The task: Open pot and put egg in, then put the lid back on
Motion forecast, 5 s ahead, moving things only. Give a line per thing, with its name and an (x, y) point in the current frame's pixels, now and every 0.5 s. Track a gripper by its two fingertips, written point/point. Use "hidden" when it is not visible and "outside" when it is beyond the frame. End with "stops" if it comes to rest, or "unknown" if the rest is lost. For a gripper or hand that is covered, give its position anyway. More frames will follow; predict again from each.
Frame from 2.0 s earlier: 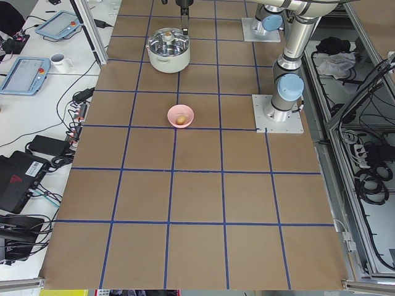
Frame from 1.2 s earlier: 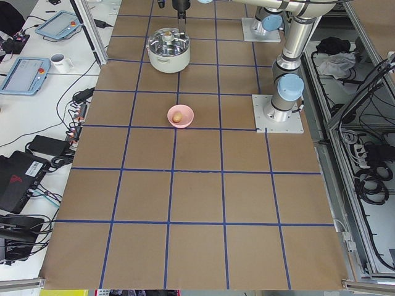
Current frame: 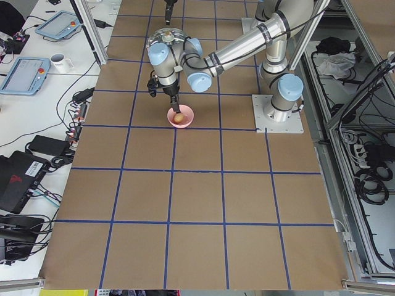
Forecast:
brown egg: (178, 118) (179, 117) (179, 117) (179, 117) (179, 117) (178, 117) (178, 117) (178, 117) (178, 109) (177, 99) (170, 64)
glass pot lid: (169, 41) (169, 41) (169, 40) (169, 35) (169, 31) (169, 25) (169, 14) (170, 3) (171, 0) (171, 0) hidden
robot's left gripper: (179, 113)/(178, 100) (179, 122)/(177, 109) (179, 124)/(178, 112) (179, 122)/(178, 109) (179, 123)/(178, 111) (180, 124)/(179, 112) (180, 123)/(179, 113) (181, 122)/(180, 115) (180, 120)/(180, 113) (180, 106)/(180, 99) (173, 69)/(173, 61)
robot's right gripper: (168, 26)/(171, 16) (166, 37)/(170, 27) (165, 39)/(170, 30) (166, 40)/(169, 34) (165, 38)/(168, 33) (166, 20)/(168, 15) (167, 1)/outside outside stops

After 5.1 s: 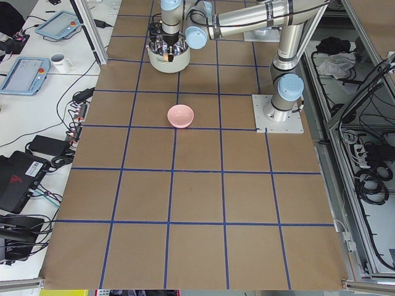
brown egg: (169, 57) hidden hidden hidden hidden (166, 40) (168, 42) (170, 43) stops
glass pot lid: hidden hidden hidden hidden hidden hidden hidden hidden (166, 19) (167, 34) (168, 38)
robot's left gripper: (171, 62)/(171, 55) (162, 42)/(163, 35) (170, 49)/(171, 42) (174, 54)/(174, 48) (174, 55)/(174, 48) (174, 52)/(175, 40) (182, 40)/(182, 28) (185, 44)/(184, 32) (194, 46)/(192, 35) stops
robot's right gripper: outside outside outside outside outside outside outside outside (164, 17)/(166, 13) (165, 33)/(167, 28) (166, 36)/(168, 31)

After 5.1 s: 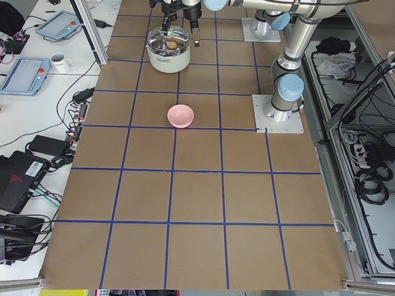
robot's right gripper: (166, 36)/(168, 31) (167, 38)/(169, 33) (167, 38)/(170, 34) (167, 39)/(170, 34) (166, 39)/(169, 33) (163, 29)/(166, 20) outside outside outside stops

